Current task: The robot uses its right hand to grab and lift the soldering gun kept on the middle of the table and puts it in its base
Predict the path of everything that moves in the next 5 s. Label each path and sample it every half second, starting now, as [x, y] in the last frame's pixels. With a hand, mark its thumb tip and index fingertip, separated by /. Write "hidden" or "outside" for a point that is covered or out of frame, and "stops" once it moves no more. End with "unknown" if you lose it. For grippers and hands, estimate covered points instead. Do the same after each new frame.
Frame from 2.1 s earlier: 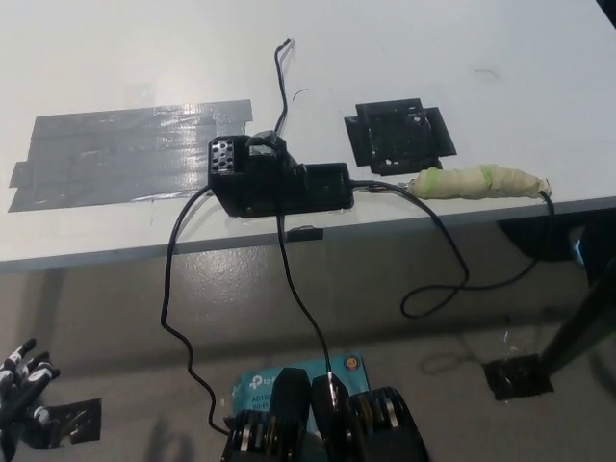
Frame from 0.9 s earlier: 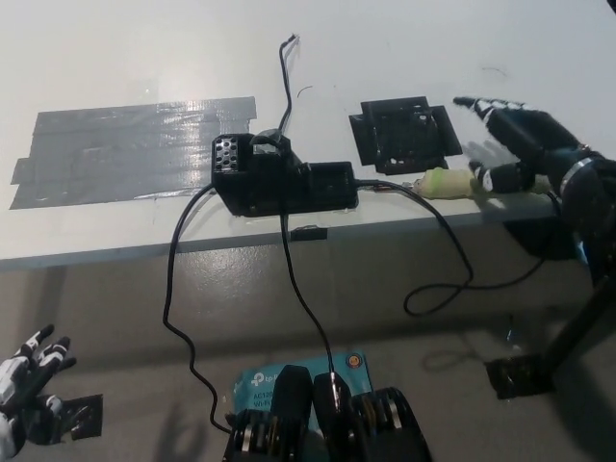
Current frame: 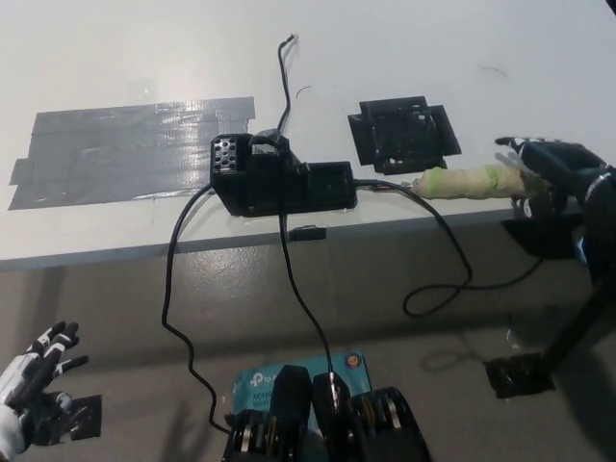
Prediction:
soldering iron with yellow-green taped handle: [473, 183] [473, 183] [474, 183] [473, 183] [476, 175] [483, 165] [483, 168] [488, 145] [481, 104] [469, 74] [418, 100]
left robot hand: [65, 400]/[63, 325] [65, 403]/[49, 316] [68, 403]/[44, 310] [73, 402]/[51, 309] [83, 402]/[66, 309] [94, 404]/[89, 313] [95, 409]/[102, 320] [90, 416]/[103, 327] [84, 428]/[107, 335] [77, 440]/[115, 343] [77, 440]/[113, 339]
right robot hand: [515, 203]/[497, 142] [466, 191]/[446, 130] [475, 202]/[455, 146] [476, 203]/[462, 154] [479, 194]/[471, 151] [486, 185]/[478, 141] [489, 187]/[480, 147] [496, 163]/[490, 128] [494, 122]/[483, 86] [487, 91]/[466, 53] [442, 114]/[404, 78]

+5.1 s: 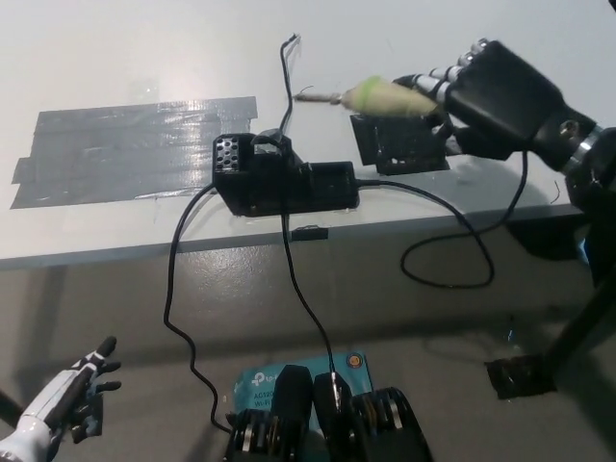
soldering iron with yellow-green taped handle: [411, 104] [387, 125] [385, 133] [390, 129] [391, 132] [385, 133] [379, 130] [370, 121] [365, 118] [349, 114] [321, 103]
black soldering base: [280, 179] [280, 179] [280, 179] [280, 179] [280, 179] [280, 179] [278, 179] [273, 179] [270, 179] [263, 175] [251, 168]
left robot hand: [77, 440]/[113, 339] [78, 434]/[115, 334] [78, 432]/[115, 330] [76, 435]/[119, 331] [81, 437]/[123, 333] [90, 443]/[128, 341] [93, 445]/[131, 343] [98, 440]/[136, 338] [103, 435]/[142, 334] [111, 433]/[151, 333] [122, 430]/[162, 332]
right robot hand: [435, 117]/[396, 82] [411, 139]/[364, 105] [408, 145]/[366, 114] [411, 140]/[368, 108] [412, 143]/[374, 115] [407, 145]/[370, 116] [402, 143]/[365, 113] [394, 132]/[357, 104] [390, 129]/[353, 103] [374, 126]/[336, 98] [346, 119]/[310, 87]

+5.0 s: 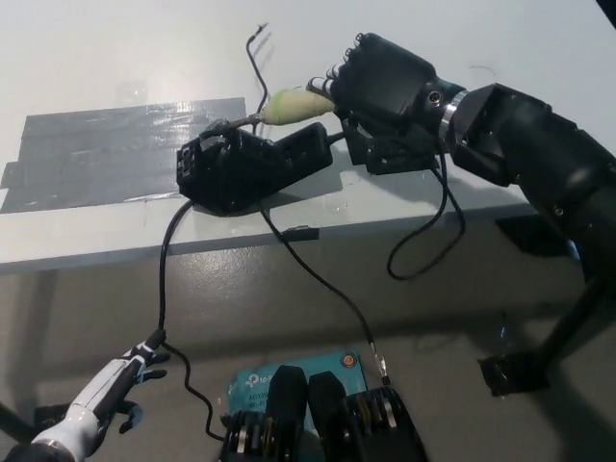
soldering iron with yellow-green taped handle: [320, 102] [324, 105] [347, 98] [364, 104] [367, 80] [381, 84] [384, 113] [379, 112] [381, 87] [386, 91] [383, 105]
black soldering base: [250, 167] [254, 168] [268, 172] [274, 174] [276, 175] [276, 175] [276, 175] [272, 173] [276, 175] stops
left robot hand: [122, 430]/[163, 332] [122, 431]/[164, 333] [119, 431]/[159, 332] [115, 437]/[156, 337] [113, 436]/[153, 336] [111, 434]/[150, 334] [110, 429]/[148, 329] stops
right robot hand: [345, 118]/[308, 87] [349, 119]/[313, 90] [372, 108]/[340, 80] [388, 112]/[356, 86] [392, 89]/[362, 61] [406, 93]/[375, 64] [408, 122]/[378, 96] [402, 120]/[371, 95] [406, 97]/[373, 70] [412, 102]/[380, 73] [409, 116]/[377, 88]

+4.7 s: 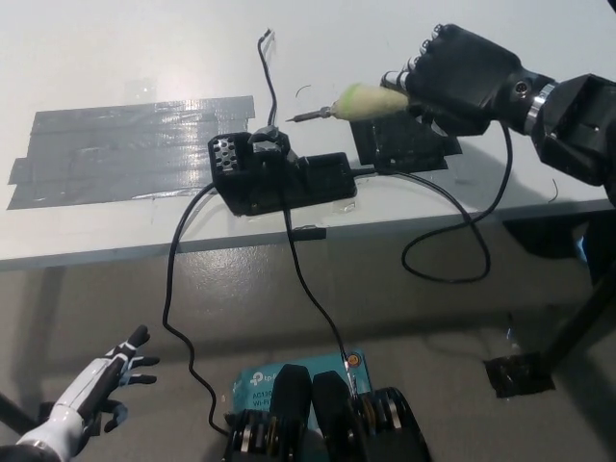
soldering iron with yellow-green taped handle: [388, 99] [380, 109] [381, 117] [379, 120] [366, 114] [365, 111] [364, 120] [353, 127] [342, 122] [334, 118] [324, 116]
left robot hand: [107, 429]/[145, 327] [106, 429]/[143, 327] [106, 428]/[143, 327] [108, 427]/[146, 326] [111, 423]/[150, 322] [114, 416]/[152, 317] [115, 412]/[153, 312] [117, 411]/[156, 312] [130, 405]/[173, 309] [144, 399]/[191, 305] [155, 392]/[203, 299]
right robot hand: [414, 111]/[382, 82] [406, 119]/[373, 92] [406, 126]/[365, 100] [404, 131]/[361, 104] [391, 124]/[354, 98] [389, 118]/[354, 94] [390, 129]/[354, 104] [380, 136]/[346, 111] [366, 132]/[330, 108] [355, 128]/[318, 106] [346, 124]/[307, 103]

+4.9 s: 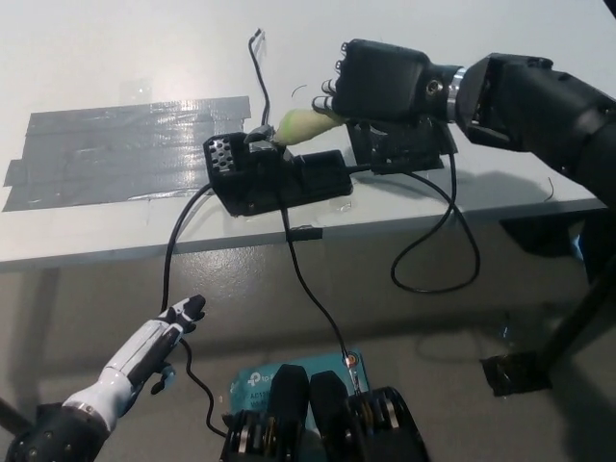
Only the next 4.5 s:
soldering iron with yellow-green taped handle: [329, 116] [301, 112] [326, 114] [327, 113] [332, 111] [338, 110] [337, 111] [329, 113] [335, 112] [338, 112]
left robot hand: [154, 392]/[202, 298] [160, 394]/[208, 299] [160, 394]/[209, 301] [160, 397]/[209, 304] [157, 409]/[206, 316] [153, 424]/[202, 330] [146, 442]/[194, 347] [132, 456]/[175, 362] [115, 460]/[156, 376] [110, 460]/[153, 383]
right robot hand: [351, 126]/[313, 104] [324, 117]/[284, 97] [332, 135]/[270, 102] [346, 147]/[275, 99] [329, 160]/[261, 124] [371, 202]/[313, 156] [448, 254]/[404, 183] outside outside outside

